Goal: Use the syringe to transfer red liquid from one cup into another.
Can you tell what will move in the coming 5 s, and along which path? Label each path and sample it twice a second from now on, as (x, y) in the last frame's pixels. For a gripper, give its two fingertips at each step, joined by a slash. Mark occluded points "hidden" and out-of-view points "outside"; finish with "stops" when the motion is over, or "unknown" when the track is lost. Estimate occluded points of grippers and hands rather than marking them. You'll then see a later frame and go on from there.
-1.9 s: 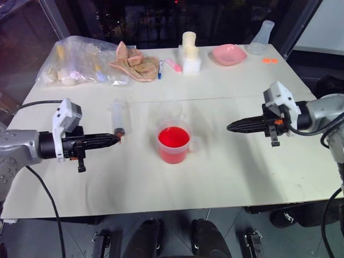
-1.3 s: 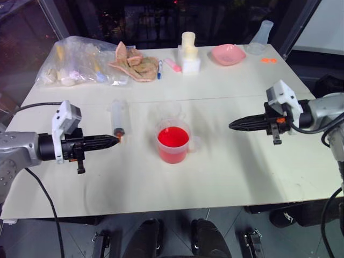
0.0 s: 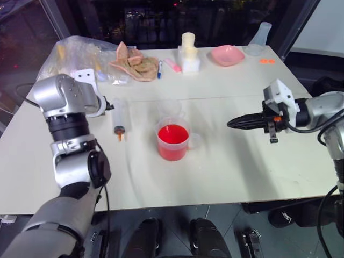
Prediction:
clear syringe with orange tip: (118, 118) (118, 118) (118, 118) (118, 118) (117, 117) (114, 110) (127, 71) (170, 44) (179, 60) (179, 86) (180, 104)
left gripper: (98, 109)/(85, 106) (109, 112)/(88, 110) (117, 106)/(95, 106) (122, 110)/(102, 111) (123, 115)/(109, 116) (120, 109)/(108, 110) (135, 71)/(119, 72) (181, 41)/(161, 42) (190, 58)/(171, 55) (190, 87)/(173, 80) (190, 105)/(174, 97)
right gripper: (227, 125)/(227, 123) (225, 127)/(226, 125) (227, 128)/(227, 126) (227, 128)/(227, 126) (228, 127)/(228, 125) (229, 126)/(230, 124) (233, 111)/(234, 108) (238, 82)/(241, 79) (225, 79)/(229, 72) (207, 82)/(213, 71) (191, 87)/(198, 73)

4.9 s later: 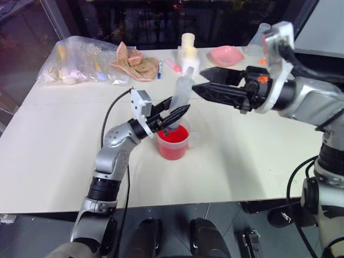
clear syringe with orange tip: (180, 103) (180, 105) (180, 107) (179, 108) (178, 106) (177, 103) (178, 89) (173, 53) (172, 65) (173, 72) (173, 72)
left gripper: (190, 105)/(174, 96) (190, 108)/(174, 99) (190, 111)/(174, 102) (190, 112)/(173, 103) (188, 111)/(171, 104) (188, 110)/(171, 102) (189, 96)/(171, 90) (185, 57)/(164, 55) (183, 69)/(165, 66) (183, 76)/(166, 73) (183, 76)/(166, 73)
right gripper: (192, 87)/(199, 73) (186, 86)/(193, 76) (180, 85)/(186, 79) (176, 84)/(181, 81) (174, 80)/(179, 76) (171, 76)/(178, 71) (184, 73)/(190, 66) (201, 62)/(204, 57) (181, 47)/(188, 40) (162, 54)/(172, 48) (168, 48)/(178, 43)

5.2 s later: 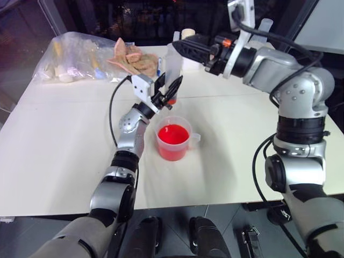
clear syringe with orange tip: (174, 71) (171, 73) (170, 74) (168, 76) (167, 78) (166, 79) (163, 81) (162, 83) (165, 87) (164, 81) (155, 58)
left gripper: (183, 76)/(166, 73) (181, 77)/(164, 74) (180, 77)/(163, 74) (179, 76)/(161, 74) (179, 77)/(160, 76) (177, 77)/(159, 77) (174, 81)/(157, 78) (172, 84)/(156, 79) (174, 86)/(159, 80) (174, 78)/(157, 74) (165, 56)/(147, 54)
right gripper: (172, 43)/(182, 39) (159, 47)/(173, 41) (157, 48)/(168, 44) (157, 51)/(164, 48) (154, 57)/(160, 54) (150, 59)/(156, 56) (151, 56)/(157, 54) (156, 55)/(163, 53) (168, 59)/(174, 57) (171, 54)/(177, 52) (184, 46)/(190, 44)

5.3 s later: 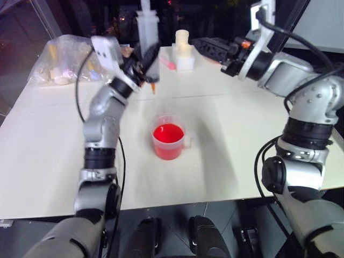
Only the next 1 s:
clear syringe with orange tip: (149, 45) (123, 104) (117, 138)
left gripper: (160, 43)/(140, 42) (132, 98)/(117, 94) (126, 132)/(114, 129)
right gripper: (191, 41)/(197, 39) (195, 74)/(204, 68) (191, 88)/(200, 80)

